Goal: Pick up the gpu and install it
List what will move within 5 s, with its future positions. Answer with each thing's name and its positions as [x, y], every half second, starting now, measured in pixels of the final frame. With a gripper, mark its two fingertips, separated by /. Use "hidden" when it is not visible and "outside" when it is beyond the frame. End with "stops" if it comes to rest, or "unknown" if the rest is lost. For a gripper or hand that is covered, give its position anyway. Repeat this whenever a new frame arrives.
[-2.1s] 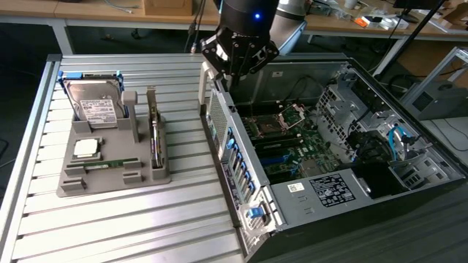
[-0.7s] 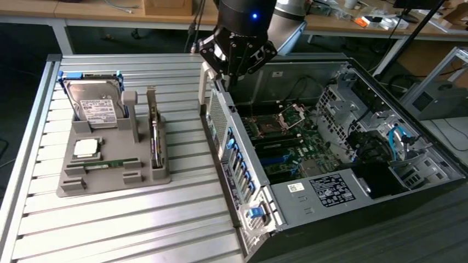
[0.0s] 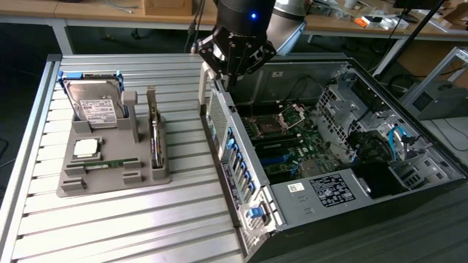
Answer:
black two-finger robot gripper: [227, 91]/[232, 91] [227, 91]/[231, 91] [226, 91]/[231, 91] [226, 91]/[230, 91] [225, 91]/[229, 91] [224, 91]/[228, 91] [223, 92]/[227, 92] [221, 92]/[226, 92] [220, 92]/[224, 92] stops

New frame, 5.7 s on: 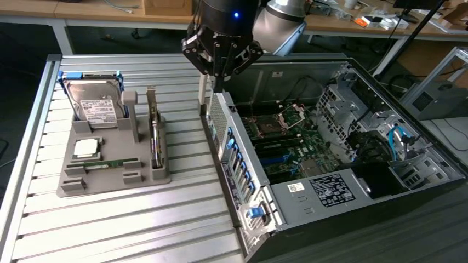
black two-finger robot gripper: [216, 92]/[220, 92] [215, 92]/[219, 92] [214, 92]/[218, 92] [213, 92]/[217, 92] [212, 92]/[217, 92] [210, 92]/[215, 92] [208, 93]/[213, 93] [207, 93]/[211, 93] stops

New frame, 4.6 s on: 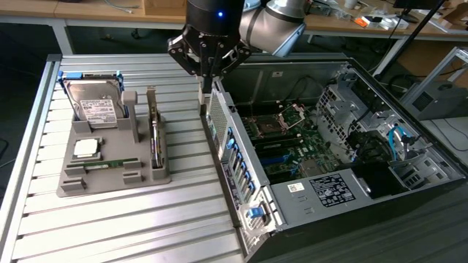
black two-finger robot gripper: [205, 93]/[209, 93] [203, 93]/[207, 93] [201, 93]/[206, 93] [200, 93]/[204, 93] [198, 94]/[203, 94] [196, 94]/[201, 94] [194, 94]/[199, 94] [194, 94]/[198, 94] stops

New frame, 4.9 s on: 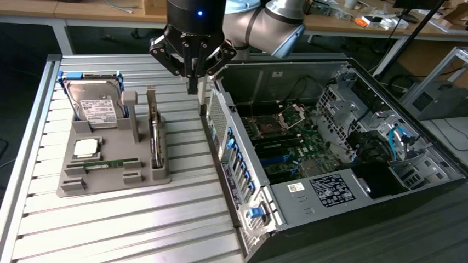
black two-finger robot gripper: [190, 94]/[195, 94] [189, 94]/[194, 94] [188, 94]/[192, 94] [186, 94]/[191, 94] [185, 94]/[189, 94] [183, 94]/[187, 94] [182, 94]/[186, 94] [181, 94]/[185, 94] [179, 94]/[184, 94] stops

